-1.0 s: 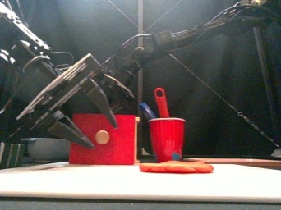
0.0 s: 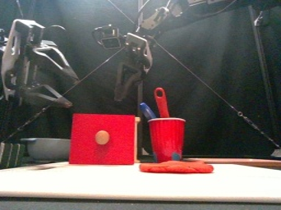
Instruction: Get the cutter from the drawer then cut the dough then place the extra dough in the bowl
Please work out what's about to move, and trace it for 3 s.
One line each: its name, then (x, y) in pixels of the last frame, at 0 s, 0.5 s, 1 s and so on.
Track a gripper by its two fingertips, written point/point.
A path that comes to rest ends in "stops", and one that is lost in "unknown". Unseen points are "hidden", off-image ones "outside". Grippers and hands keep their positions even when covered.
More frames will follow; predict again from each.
robot's left gripper: (63, 98)/(71, 71) (55, 99)/(61, 73) stops
robot's right gripper: (118, 93)/(118, 93) (112, 92)/(114, 96) (109, 106)/(112, 109) (108, 109)/(113, 114) (105, 120)/(110, 123) (105, 118)/(108, 120) (107, 96)/(110, 99)

